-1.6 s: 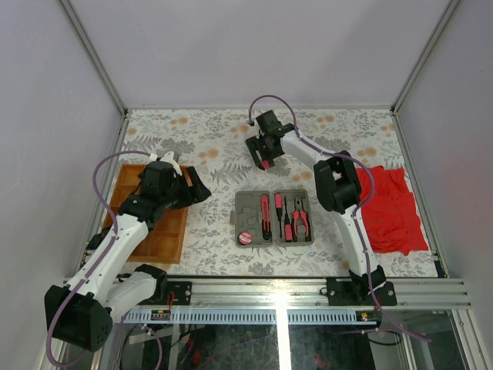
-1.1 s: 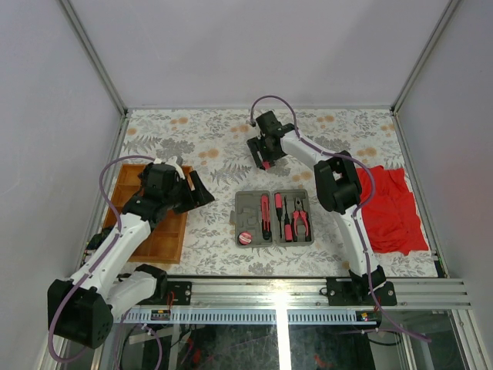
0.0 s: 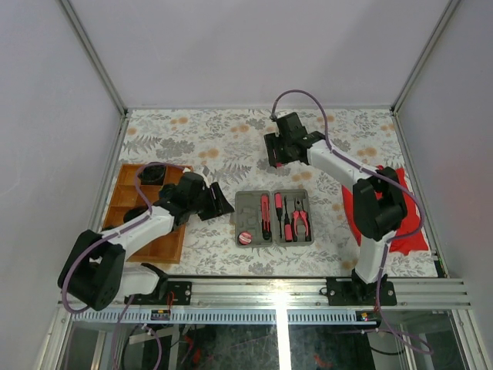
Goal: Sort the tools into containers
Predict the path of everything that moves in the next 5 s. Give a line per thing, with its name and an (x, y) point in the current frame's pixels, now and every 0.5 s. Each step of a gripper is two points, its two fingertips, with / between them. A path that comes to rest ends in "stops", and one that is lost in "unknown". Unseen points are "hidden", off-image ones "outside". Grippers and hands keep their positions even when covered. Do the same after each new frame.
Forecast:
grey tool case: (274, 218) (276, 222) (278, 225) stops
pink hex key set: (278, 163) (280, 173) (282, 183) (279, 194) (260, 211) (251, 218) stops
pink utility knife: (266, 217) (268, 220) (270, 224) stops
round tape roll: (245, 238) (250, 244) (255, 250) (259, 254) stops
robot's left gripper: (222, 212)/(232, 208) (230, 214)/(233, 213) (232, 227)/(232, 226) (237, 238)/(241, 236) (225, 234)/(235, 229) (217, 237)/(228, 231) (217, 237)/(229, 231) (217, 236)/(230, 230) (221, 236)/(234, 230) (234, 238)/(241, 235) (240, 234)/(241, 234)
robot's right gripper: (271, 162)/(286, 158) (278, 174)/(294, 171) (280, 177)/(296, 175) (271, 189)/(287, 187) (252, 207)/(268, 205) (243, 214)/(259, 211) (241, 217)/(257, 213) (239, 218)/(256, 212) (240, 210)/(258, 204) (279, 200)/(296, 197) (291, 203)/(307, 203)

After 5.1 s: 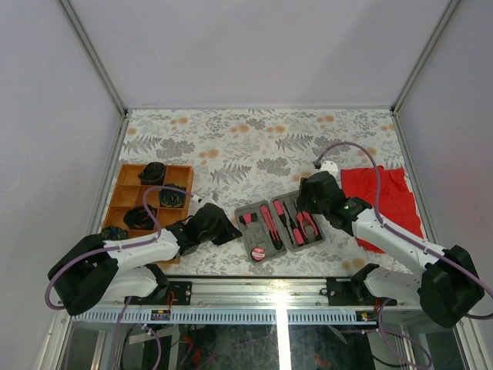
grey tool case: (279, 227) (275, 225) (271, 224) (270, 222) (270, 219) (267, 220) (262, 222) (258, 223) stops
pink hex key set: (248, 218) (245, 215) (241, 212) (240, 210) (240, 209) hidden hidden hidden hidden hidden hidden
pink-handled pliers: (305, 220) (301, 220) (297, 220) (295, 218) (296, 214) hidden hidden hidden hidden hidden hidden
pink utility knife: (271, 227) (267, 225) (262, 223) (261, 222) (261, 221) hidden hidden hidden hidden hidden hidden
round tape roll: (258, 254) (252, 250) (245, 247) (243, 245) (244, 245) hidden hidden hidden hidden (246, 246) (247, 246)
robot's left gripper: (239, 233)/(240, 232) (225, 224)/(225, 224) (229, 223)/(229, 223) (229, 223)/(230, 223) (231, 222)/(232, 222) (236, 221)/(236, 220) (238, 222)/(238, 222) (238, 223)/(238, 222) (236, 224)/(237, 224) (236, 221)/(237, 221) (238, 218)/(239, 218)
robot's right gripper: (298, 201)/(313, 202) (304, 207)/(321, 210) (294, 209)/(305, 213) (298, 210)/(304, 212) (301, 207)/(304, 208) (284, 196)/(286, 196) (260, 204)/(263, 204) (262, 212)/(270, 212) (268, 210)/(283, 209) (260, 204)/(281, 197) (245, 219)/(268, 210)

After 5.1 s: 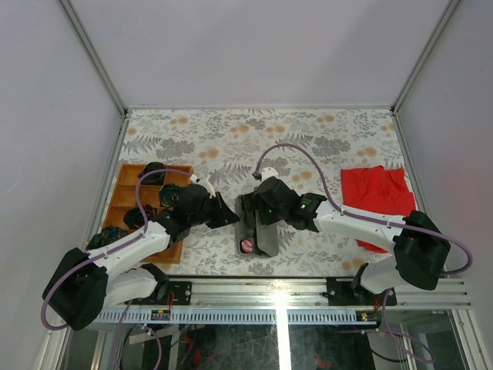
grey tool case: (257, 224) (264, 227) (270, 231) (272, 231) (273, 231) (271, 231) stops
pink-handled pliers: hidden (263, 227) (260, 230) (260, 230) (261, 230) (260, 230) (266, 225) (282, 223) (292, 225) (296, 224) (296, 224)
robot's left gripper: (238, 218)/(239, 218) (237, 218)/(238, 217) (230, 230)/(231, 230) (232, 230)/(232, 230) (231, 230)/(231, 229) (229, 229)/(230, 229) (227, 228)/(228, 228) stops
robot's right gripper: (246, 220)/(269, 211) (271, 218)/(293, 211) (298, 214)/(322, 210) (274, 218)/(290, 213) (262, 226)/(273, 222) (264, 231)/(269, 230) (266, 221)/(270, 220) (291, 218)/(294, 217) (295, 225)/(298, 224) (300, 228)/(303, 227) (299, 227)/(303, 225)

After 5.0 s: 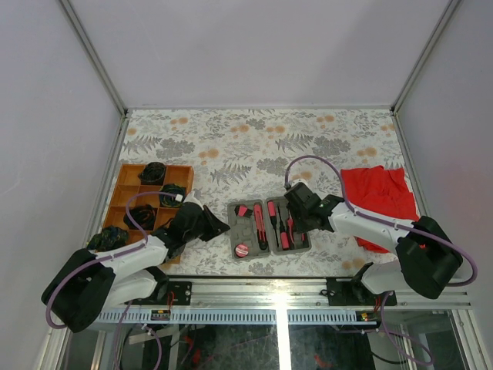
robot's right gripper: (298, 227)/(304, 225) (300, 222)/(306, 220) (300, 225)/(303, 224) (301, 221)/(303, 221) (299, 221)/(303, 219) (295, 213)/(300, 212) (290, 227)/(293, 226) (292, 227)/(292, 227) (302, 216)/(303, 216) (306, 224)/(307, 224) (305, 225)/(307, 224)

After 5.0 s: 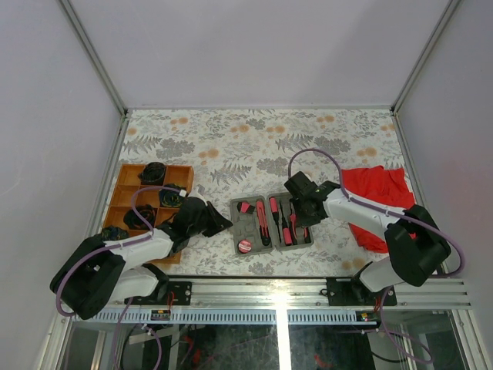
robot's right gripper: (305, 225)/(307, 224) (299, 211)/(306, 209) (294, 213)/(305, 210) (294, 216)/(302, 214) (293, 216)/(297, 215) (293, 215)/(297, 214) (303, 200)/(313, 199) (315, 209)/(324, 212) (308, 209)/(315, 212) (311, 210)/(316, 213) (312, 216)/(313, 216)

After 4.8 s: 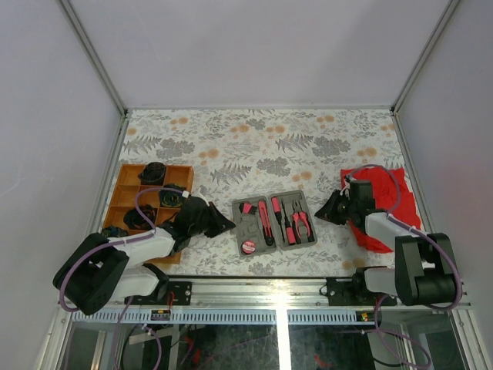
grey tool case: (274, 224) (274, 224) (275, 221) (265, 220) (260, 222) (257, 224) (255, 224) (252, 224) (254, 222) (256, 221) (258, 220)
pink-handled pliers: (300, 220) (300, 220) (300, 215) (283, 212) hidden hidden hidden hidden hidden hidden hidden
robot's left gripper: (234, 224)/(234, 224) (234, 224)/(235, 224) (235, 224)/(236, 224) (236, 223)/(236, 223) (236, 223)/(237, 223) (236, 223)/(237, 223) (232, 225)/(235, 224) (227, 225)/(235, 220) (234, 224)/(239, 221) (237, 223)/(243, 220) (239, 221)/(244, 218)
robot's right gripper: (316, 214)/(318, 214) (310, 216)/(310, 216) (310, 210)/(310, 210) (290, 197)/(290, 197) (267, 217)/(267, 217) (256, 220)/(256, 220) (249, 218)/(249, 218) (245, 214)/(246, 214) (245, 214)/(245, 213) (247, 212)/(248, 212) (249, 210)/(250, 210)

